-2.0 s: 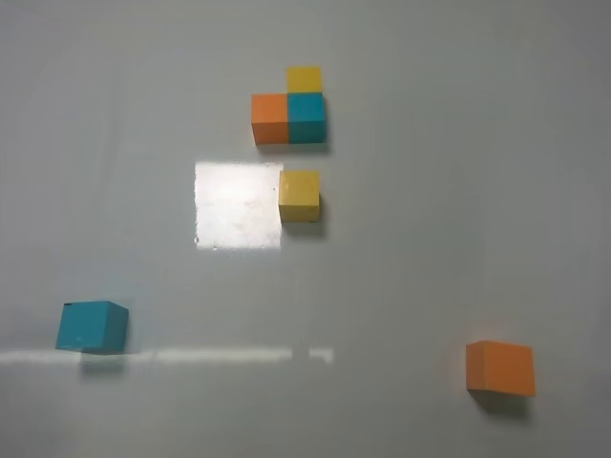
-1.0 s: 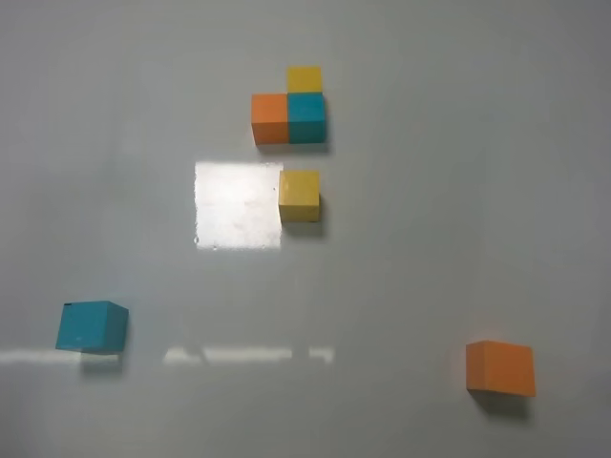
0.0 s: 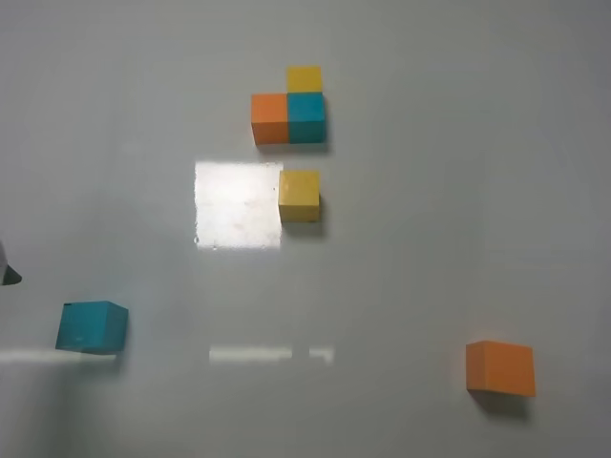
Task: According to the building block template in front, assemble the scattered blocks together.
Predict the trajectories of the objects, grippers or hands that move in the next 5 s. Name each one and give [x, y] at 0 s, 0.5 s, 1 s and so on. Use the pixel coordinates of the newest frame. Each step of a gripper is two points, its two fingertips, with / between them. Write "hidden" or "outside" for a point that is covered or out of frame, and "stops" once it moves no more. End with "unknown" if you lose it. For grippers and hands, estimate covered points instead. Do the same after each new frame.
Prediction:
teal cube: [93, 327] [93, 327] [96, 318] [103, 297] hidden hidden hidden hidden hidden [369, 277] [369, 277]
left gripper: [21, 279]/[0, 367] [57, 283]/[31, 372] [93, 282]/[74, 358] [120, 273]/[109, 320] [355, 216]/[357, 261] [366, 256]/[368, 302] [361, 242]/[368, 319] outside outside outside outside

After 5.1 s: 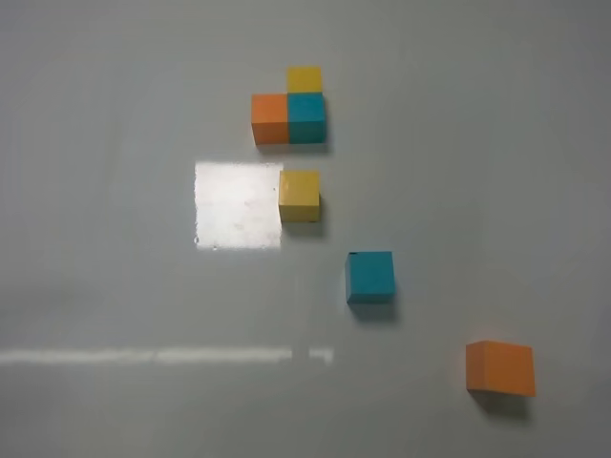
orange cube: [499, 368] [499, 368] [499, 368] [499, 368] [499, 368] [499, 368] [499, 368] [502, 369] [456, 345] [327, 279] hidden
right gripper: outside outside outside outside [574, 321]/[572, 416] [510, 321]/[509, 414] [489, 323]/[488, 414] [482, 333]/[479, 409] [436, 321]/[433, 372] [319, 256]/[319, 304] [294, 234]/[293, 277]

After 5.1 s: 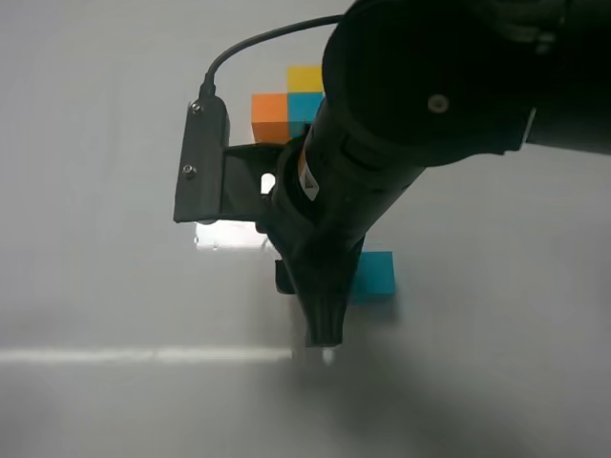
teal cube: [369, 277] [369, 277] [370, 277] [374, 276] [382, 279] stops
orange cube: hidden hidden [322, 274] [330, 275] [338, 279] stops
yellow cube: hidden hidden [299, 196] [299, 196] [299, 196] hidden [299, 196] [299, 196] [312, 197] [335, 192] [352, 156]
right gripper: [293, 232]/[292, 275] [305, 244]/[304, 287] [316, 253]/[315, 296] [325, 249]/[324, 298] [335, 232]/[334, 307] [325, 180]/[298, 245] [329, 142]/[271, 168] [329, 165]/[263, 167] [337, 196]/[280, 197] [356, 192]/[311, 197] [377, 157]/[327, 160]

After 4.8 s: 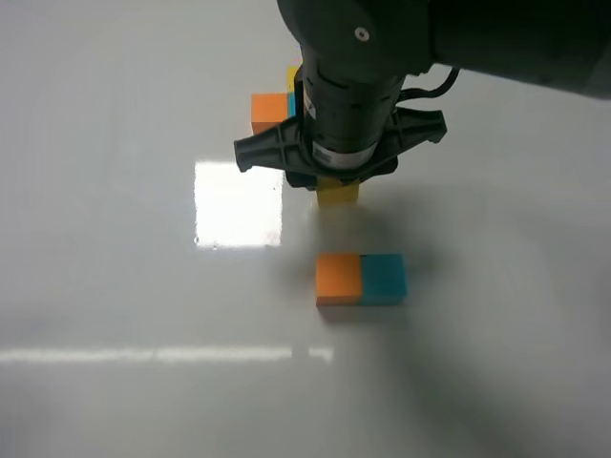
yellow cube: [337, 180] [364, 148] [349, 209] [339, 228] [341, 236] [341, 238] [339, 240] stops
right gripper: [360, 181]/[313, 186] [390, 148]/[338, 150] [373, 213]/[326, 213] [363, 232]/[316, 233] [365, 240]/[318, 242] [364, 241]/[317, 243] [363, 243]/[315, 244] [362, 245]/[314, 246] [365, 247]/[310, 248] [372, 252]/[304, 253] [375, 251]/[304, 254]

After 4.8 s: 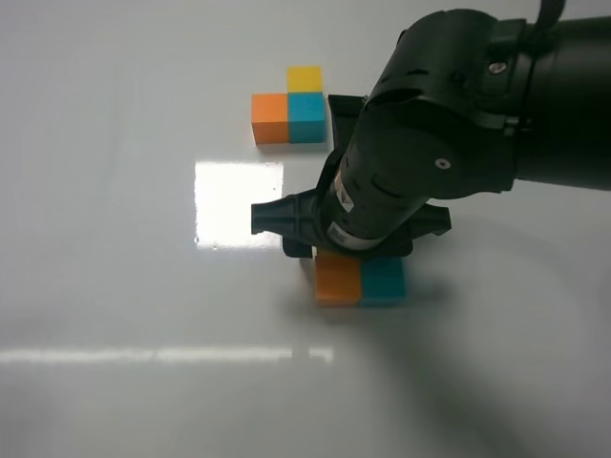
yellow cube: [338, 242] [339, 242] [342, 241] [357, 235] [372, 235] [384, 237] stops
right gripper: [374, 251]/[304, 254] [377, 250]/[306, 254] [382, 248]/[312, 253] [393, 240]/[328, 246] [398, 235]/[347, 238] [408, 235]/[360, 237] [410, 236]/[362, 237] stops

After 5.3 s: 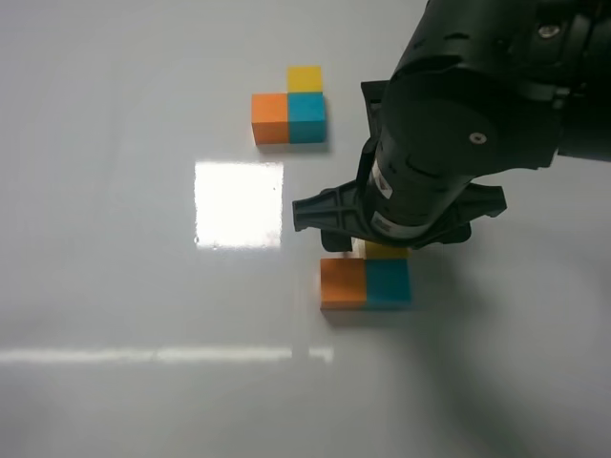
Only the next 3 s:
right gripper: [423, 242]/[343, 248] [431, 107]/[337, 118] [609, 73]/[535, 93] outside outside outside outside

